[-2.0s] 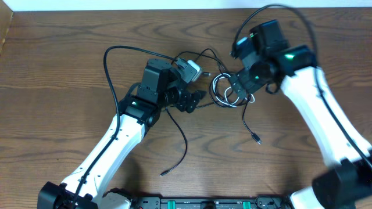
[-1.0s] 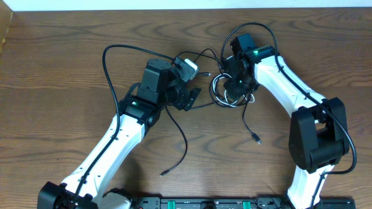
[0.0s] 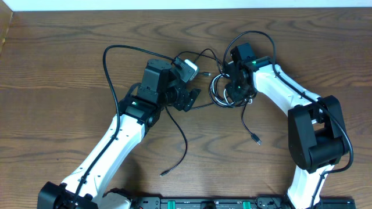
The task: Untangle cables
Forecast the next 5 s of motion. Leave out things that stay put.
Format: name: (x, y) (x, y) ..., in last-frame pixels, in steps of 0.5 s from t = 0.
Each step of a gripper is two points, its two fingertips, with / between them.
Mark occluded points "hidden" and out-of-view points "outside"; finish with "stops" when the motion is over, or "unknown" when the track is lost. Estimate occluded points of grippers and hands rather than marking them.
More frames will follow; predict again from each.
white cable: (230, 91) (230, 91) (229, 92) (227, 92) (228, 82) (230, 76) (234, 84) (239, 91) stops
coiled black cable: (230, 92) (230, 92) (228, 92) (227, 93) (224, 87) (222, 82) (223, 86) (225, 89) stops
robot's right gripper: (231, 96)/(239, 92) (230, 95)/(239, 91) (231, 95)/(237, 93) (234, 94)/(234, 94) (237, 92)/(237, 92) (245, 62)/(245, 62) (274, 34)/(274, 34) (259, 58)/(294, 46) (233, 75)/(257, 74) (223, 92)/(243, 89) (220, 88)/(233, 84)

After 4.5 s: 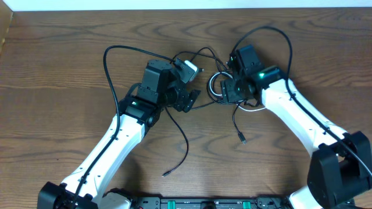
robot's right gripper: (223, 92)/(243, 89) (220, 88)/(233, 84) (217, 78)/(231, 80) (220, 82)/(232, 86) (223, 87)/(232, 91) (225, 90)/(225, 90) (237, 64)/(237, 64) (245, 69)/(262, 68) (223, 98)/(239, 96) (221, 96)/(239, 97) (227, 79)/(249, 94)

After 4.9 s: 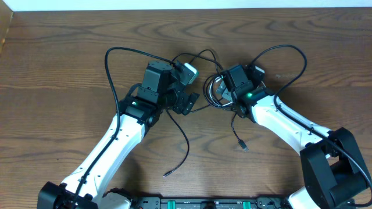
white cable: (237, 95) (237, 95) (237, 95) (237, 95) (237, 95) (237, 95) (237, 95) (236, 94) (235, 87) (236, 82) (236, 90)
robot's right gripper: (226, 83)/(249, 97) (230, 69)/(246, 89) (249, 71)/(261, 95) (254, 78)/(267, 104) (246, 90)/(258, 114) (247, 93)/(258, 116) (250, 101)/(252, 106) (253, 103)/(253, 103) (248, 65)/(248, 65) (259, 38)/(259, 38) (305, 4)/(305, 4)

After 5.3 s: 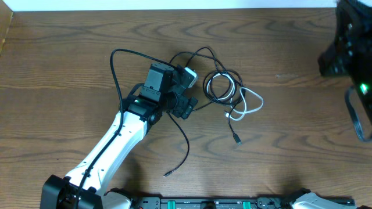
white cable: (235, 98) (234, 98) (234, 98) (234, 98) (234, 98) (234, 97) (234, 95) (234, 95) (235, 88) (238, 69) (250, 70)
coiled black cable: (222, 89) (222, 89) (222, 89) (222, 89) (222, 89) (222, 89) (222, 89) (222, 89) (223, 85) (225, 71) (236, 87)
robot's left gripper: (178, 87)/(196, 102) (179, 87)/(197, 102) (179, 87)/(197, 101) (179, 87)/(197, 101) (179, 87)/(197, 101) (178, 87)/(197, 102) (178, 87)/(197, 102) (178, 87)/(196, 102) (178, 87)/(196, 102) (178, 87)/(196, 102) (191, 83)/(206, 97)
robot's right gripper: (339, 5)/(339, 5) (262, 61)/(276, 64) (240, 81)/(250, 97) (234, 102)/(252, 115) (233, 103)/(249, 114) (234, 104)/(246, 113) (228, 94)/(247, 111) (236, 95)/(249, 112) (242, 100)/(246, 107) (244, 90)/(244, 90) (257, 55)/(257, 55)

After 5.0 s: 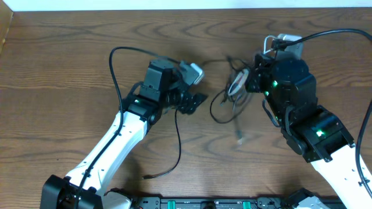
white cable: (251, 71) (254, 82) (257, 77) (257, 77) (258, 77) (259, 75) (257, 65) (255, 74) (256, 93) (251, 93) (229, 89)
coiled black cable: (237, 90) (238, 104) (237, 99) (237, 99) (237, 100) (234, 94) (208, 78) (174, 70) (159, 73) (166, 75) (177, 79)
long black cable: (194, 110) (195, 114) (195, 114) (195, 114) (195, 114) (194, 111) (185, 108) (173, 108) (166, 109) (168, 110) (172, 114)
robot's left gripper: (195, 82)/(208, 95) (210, 87)/(210, 88) (245, 113)/(245, 114) (247, 106)/(250, 125) (245, 100)/(250, 119) (246, 107)/(246, 108) (220, 85)/(220, 86) (149, 59)/(150, 60) (132, 60)/(133, 60) (153, 62)/(154, 63) (173, 63)/(174, 64)
robot's right gripper: (257, 56)/(257, 56) (252, 61)/(252, 61) (257, 56)/(257, 56) (257, 57)/(257, 57) (259, 58)/(259, 58) (260, 62)/(260, 62) (271, 67)/(271, 67) (324, 73)/(324, 73) outside (366, 87)/(366, 87) (258, 75)/(258, 75)

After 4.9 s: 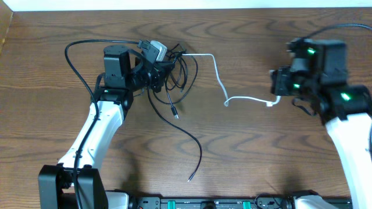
white cable: (233, 88) (213, 94) (205, 97) (204, 97) (204, 96) (203, 96) (203, 96) (203, 96) (203, 100) (274, 73) (363, 123)
coiled black cable: (177, 78) (178, 83) (177, 85) (177, 85) (176, 86) (176, 87) (176, 87) (176, 87) (176, 87) (185, 83) (190, 84)
long black cable: (172, 113) (173, 118) (173, 120) (173, 121) (173, 122) (173, 122) (173, 122) (173, 122) (173, 122) (176, 122) (176, 124)
robot's left gripper: (173, 64)/(173, 64) (173, 70)/(174, 70) (172, 77)/(173, 77) (172, 75)/(172, 76) (169, 74)/(170, 75) stops
robot's right gripper: (270, 74)/(270, 74) (217, 76)/(231, 68) (206, 79)/(228, 63) (207, 80)/(226, 68) (211, 70)/(234, 70) (203, 70)/(218, 66) (199, 67)/(217, 60) (208, 69)/(208, 69) (224, 69)/(224, 69) (315, 46)/(315, 46) outside

